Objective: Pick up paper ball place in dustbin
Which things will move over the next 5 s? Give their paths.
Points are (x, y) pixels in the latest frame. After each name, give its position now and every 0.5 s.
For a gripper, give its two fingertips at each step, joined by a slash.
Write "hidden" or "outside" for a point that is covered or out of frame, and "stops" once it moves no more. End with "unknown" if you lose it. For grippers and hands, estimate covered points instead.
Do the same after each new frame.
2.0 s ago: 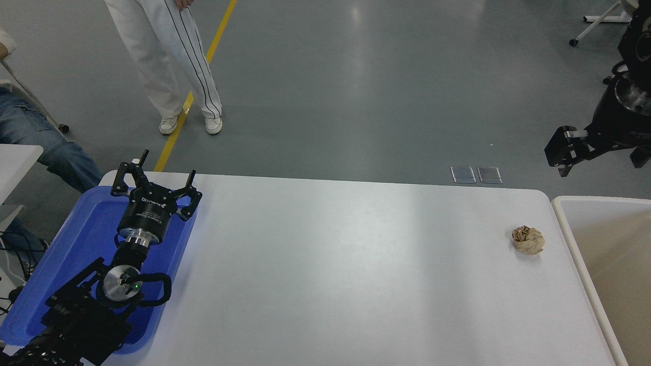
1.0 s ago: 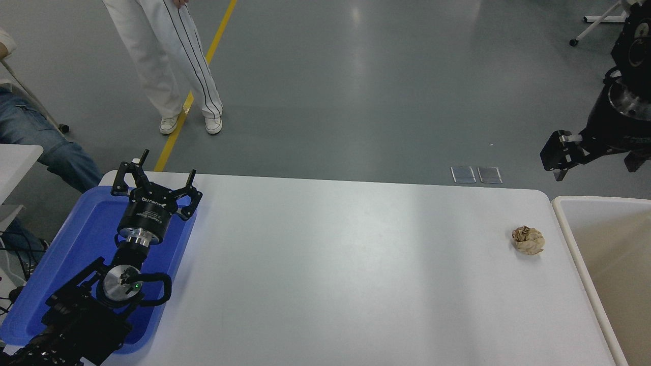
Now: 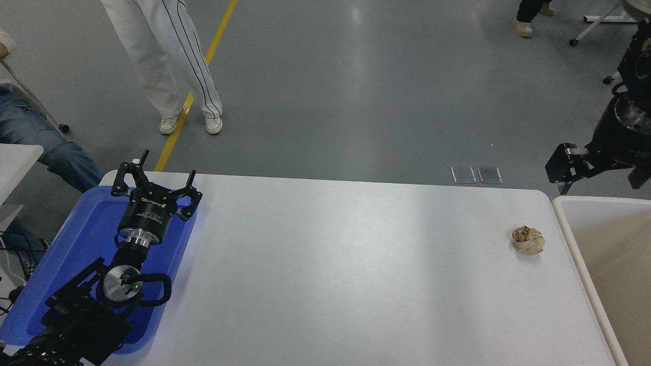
robot's right gripper: (566, 188)/(634, 183) (572, 205)/(639, 203) (563, 206)/(622, 210) (550, 206)/(603, 212) (531, 211)/(578, 217) (516, 216)/(558, 223) (511, 218)/(552, 225) (518, 223)/(559, 232) (517, 228)/(556, 239) (518, 229)/(551, 239) (531, 240)/(531, 240)

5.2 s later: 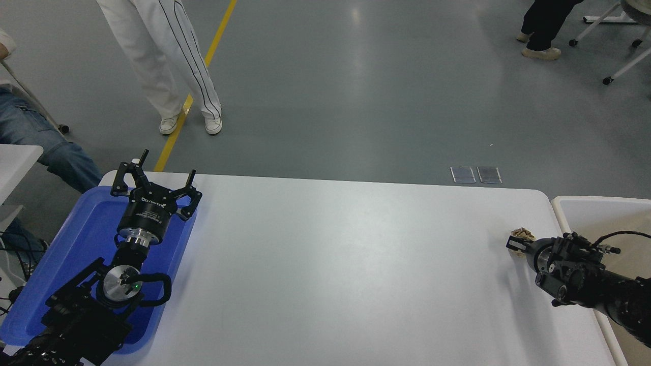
crumpled brown paper ball: (523, 241) (519, 240) (533, 245) (549, 254) (565, 241) (599, 182) (616, 160) (627, 160) hidden hidden hidden
robot's right gripper: (528, 244)/(528, 244) (524, 238)/(524, 238) (539, 242)/(539, 242) (555, 254)/(555, 254) (574, 235)/(574, 235) (610, 175)/(610, 175) (624, 150)/(624, 150) outside outside outside outside

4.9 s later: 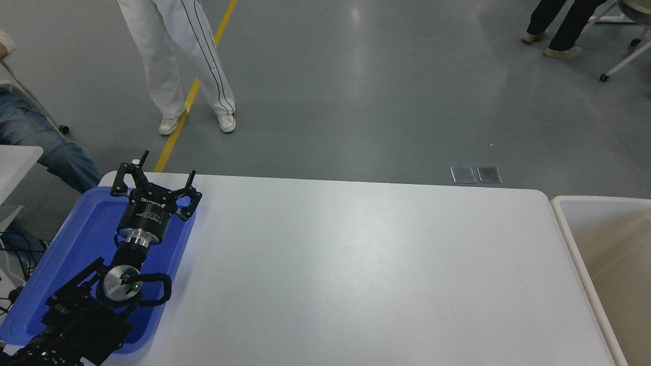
robot's right gripper: outside outside outside outside outside outside outside outside (636, 166)/(608, 202) (566, 155)/(532, 184) (560, 156)/(522, 182)

